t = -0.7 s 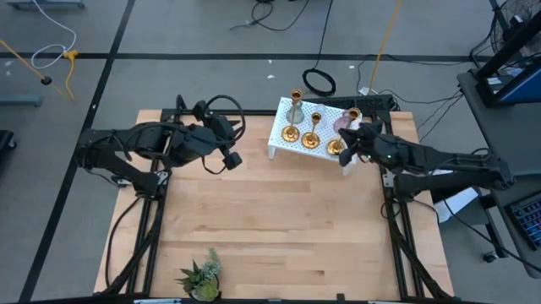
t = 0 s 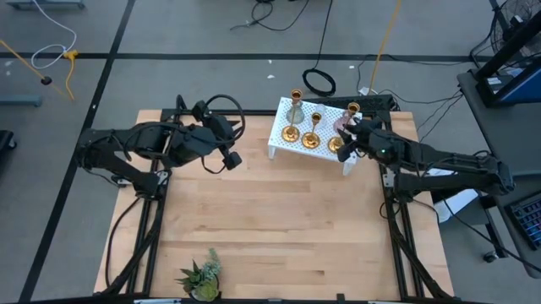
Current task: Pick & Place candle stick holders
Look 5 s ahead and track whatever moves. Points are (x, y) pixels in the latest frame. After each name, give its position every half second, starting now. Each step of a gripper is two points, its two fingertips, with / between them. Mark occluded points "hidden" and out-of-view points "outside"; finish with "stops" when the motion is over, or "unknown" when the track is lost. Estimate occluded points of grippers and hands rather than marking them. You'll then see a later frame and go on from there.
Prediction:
robot's left gripper: (240, 121)/(243, 125) (215, 126)/(217, 130) (207, 157)/(207, 161) (210, 182)/(210, 186) (213, 171)/(213, 175) (215, 166)/(216, 169) stops
robot's right gripper: (339, 127)/(344, 124) (352, 141)/(357, 134) (350, 179)/(348, 170) (353, 192)/(348, 183) (347, 196)/(343, 187) stops

